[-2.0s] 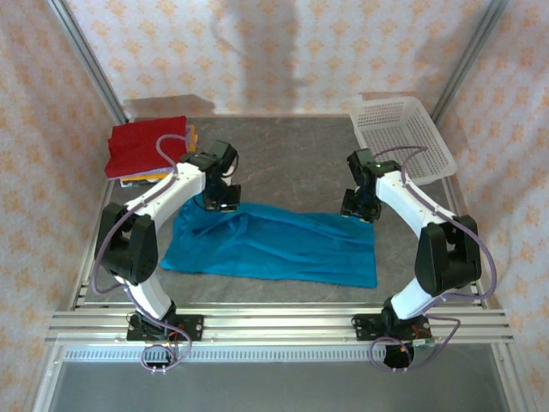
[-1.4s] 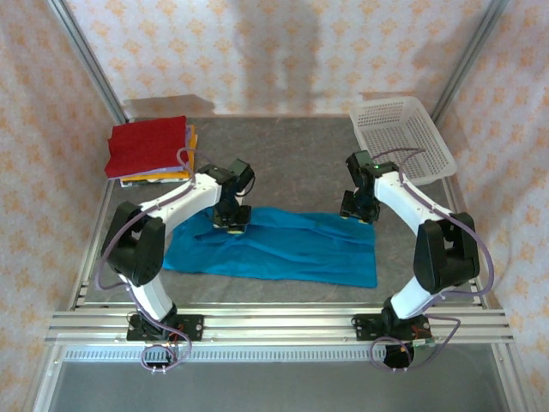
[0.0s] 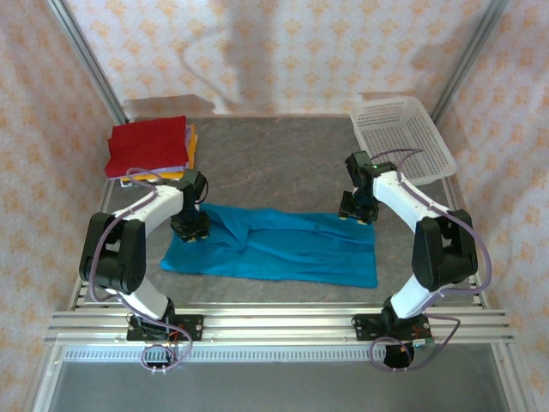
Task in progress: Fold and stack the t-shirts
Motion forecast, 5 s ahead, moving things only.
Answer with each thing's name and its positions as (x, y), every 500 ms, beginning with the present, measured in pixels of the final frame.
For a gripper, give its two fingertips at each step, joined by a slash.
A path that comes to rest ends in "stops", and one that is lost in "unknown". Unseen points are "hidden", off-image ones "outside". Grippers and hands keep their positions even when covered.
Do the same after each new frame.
teal t-shirt: (268, 244) (268, 244) (268, 245) (269, 248) (269, 248) (272, 247) (280, 241) (288, 235) (293, 231) stops
robot's left gripper: (195, 239)/(203, 237) (193, 236)/(193, 236) (199, 259)/(200, 258) (194, 267)/(197, 267) (186, 231)/(199, 227) (210, 236)/(219, 232) (230, 200)/(240, 198) (252, 179)/(264, 179) (234, 202)/(247, 201) (235, 194)/(247, 191) (255, 167)/(266, 163)
robot's right gripper: (345, 218)/(358, 221) (345, 218)/(357, 221) (343, 216)/(356, 220) (342, 217)/(355, 220) (335, 217)/(347, 220) (325, 215)/(337, 218) (347, 228)/(359, 233) (342, 232)/(354, 237) (315, 235)/(327, 239) (319, 236)/(332, 241) (317, 248)/(330, 254)

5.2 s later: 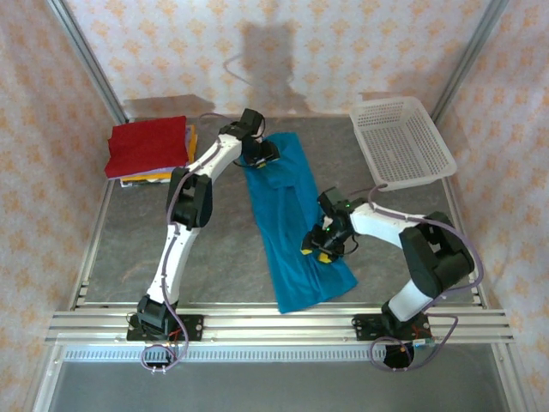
teal t-shirt: (294, 227) (296, 227) (297, 211) (296, 202) (295, 200) (294, 198) (294, 198) (294, 198) (293, 202) (292, 197) (290, 181)
robot's left gripper: (265, 163)/(276, 158) (270, 177)/(281, 171) (276, 177)/(286, 169) (272, 158)/(282, 150) (267, 213)/(282, 209) (262, 263)/(278, 261) (262, 267)/(273, 266) (271, 270)/(277, 269) (266, 281)/(266, 280) (269, 239)/(269, 239) (253, 197)/(253, 197)
robot's right gripper: (306, 252)/(319, 258) (304, 240)/(319, 248) (306, 236)/(322, 245) (317, 236)/(333, 244) (335, 253)/(350, 257) (336, 263)/(348, 266) (340, 264)/(344, 266) (332, 266)/(333, 267) (328, 282)/(328, 282) (324, 243)/(324, 243) (317, 193)/(317, 193)

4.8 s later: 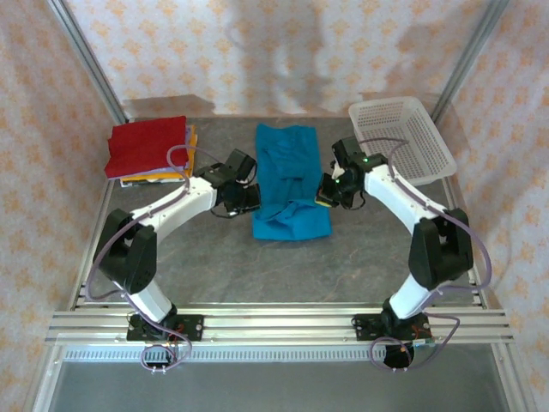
teal t-shirt: (290, 183) (289, 178) (289, 174) (289, 174) (289, 174) (289, 174) (289, 174) (290, 177) (294, 209) (295, 219) (296, 221)
robot's left gripper: (255, 207)/(255, 207) (263, 190)/(263, 190) (261, 172)/(261, 172) (254, 171)/(265, 164) (278, 188)/(291, 180) (283, 163)/(297, 158) (264, 181)/(280, 177) (265, 210)/(281, 206) (265, 245)/(282, 245) (255, 255)/(275, 254) (249, 274)/(262, 272)
robot's right gripper: (320, 202)/(320, 202) (315, 185)/(315, 185) (316, 173)/(317, 174) (320, 169)/(332, 175) (320, 175)/(332, 181) (320, 173)/(332, 180) (314, 183)/(325, 191) (310, 207)/(321, 214) (317, 245)/(329, 252) (332, 265)/(344, 272) (330, 272)/(339, 278)

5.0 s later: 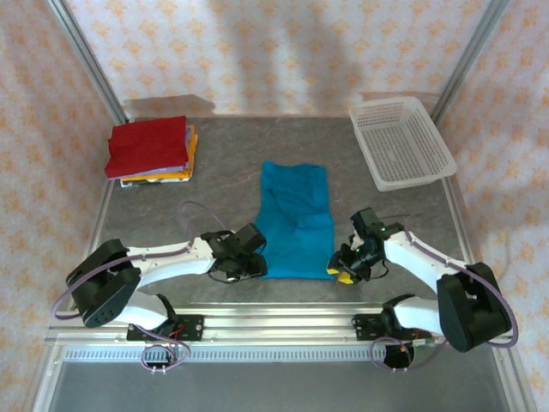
teal t-shirt: (296, 221) (296, 221) (298, 228) (307, 232) (306, 219) (308, 214) (309, 210) (309, 204) (309, 197) (307, 197) (302, 207)
robot's left gripper: (249, 274)/(262, 272) (261, 271)/(265, 270) (268, 277)/(268, 277) (270, 278)/(271, 278) (276, 234)/(276, 234) (279, 205)/(279, 205) (281, 185)/(281, 185) (274, 175)/(274, 175) (265, 168)/(275, 162) (280, 166)/(292, 160) (277, 191)/(289, 185)
robot's right gripper: (330, 272)/(339, 278) (328, 270)/(333, 274) (331, 283)/(331, 283) (333, 275)/(333, 275) (339, 242)/(339, 242) (345, 211)/(345, 211) (349, 186)/(349, 186) (338, 167)/(338, 167) (335, 158)/(345, 164) (332, 170)/(343, 177) (326, 200)/(337, 207)

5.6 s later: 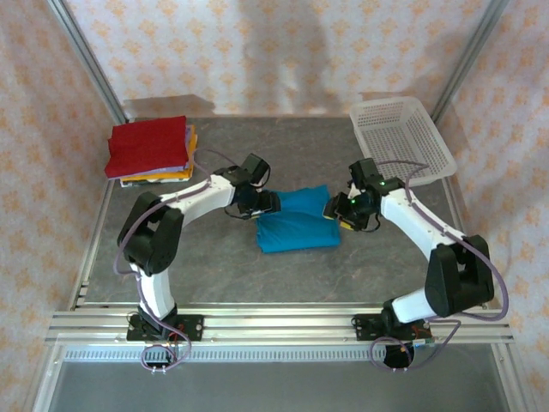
teal t-shirt: (297, 220) (297, 220) (300, 219) (296, 217) (272, 205) (244, 178) (220, 140) (203, 115) (186, 113) (177, 116) (167, 124)
robot's left gripper: (259, 214)/(276, 210) (251, 215)/(273, 213) (262, 226)/(278, 226) (277, 223)/(277, 223) (247, 198)/(247, 198) (225, 163)/(225, 163) (208, 132)/(208, 132) (194, 102)/(194, 102) (174, 101)/(174, 101) (165, 101)/(165, 101) (153, 111)/(153, 112)
robot's right gripper: (328, 216)/(341, 223) (328, 218)/(342, 226) (329, 220)/(343, 227) (334, 219)/(348, 226) (337, 217)/(352, 225) (338, 220)/(353, 227) (339, 222)/(353, 229) (338, 214)/(352, 221) (336, 214)/(351, 221) (336, 211)/(350, 218) (335, 209)/(350, 217)

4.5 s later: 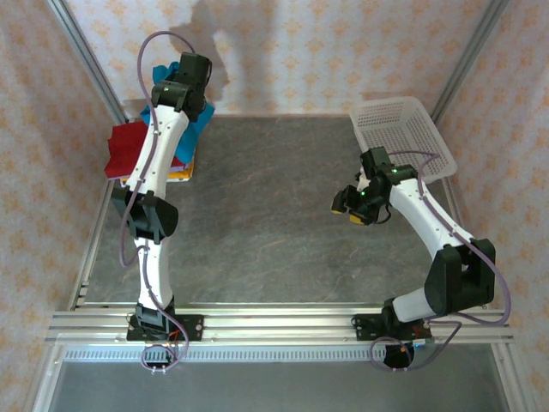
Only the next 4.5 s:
teal t-shirt: (177, 116) (167, 124) (160, 128) (153, 136) (150, 139) stops
robot's left gripper: (165, 101)/(165, 101) (153, 112)/(153, 112) (141, 112)/(141, 112) (131, 122)/(131, 122) (126, 131)/(126, 131) (113, 131)/(129, 139) (96, 126)/(123, 139) (141, 115)/(178, 122) (167, 178)/(200, 178) (160, 201)/(192, 198)
robot's right gripper: (336, 211)/(350, 218) (335, 209)/(350, 217) (336, 207)/(350, 214) (334, 202)/(350, 210) (329, 199)/(346, 207) (327, 199)/(344, 207) (325, 197)/(346, 207) (324, 188)/(353, 199) (351, 190)/(382, 193) (375, 187)/(405, 195)

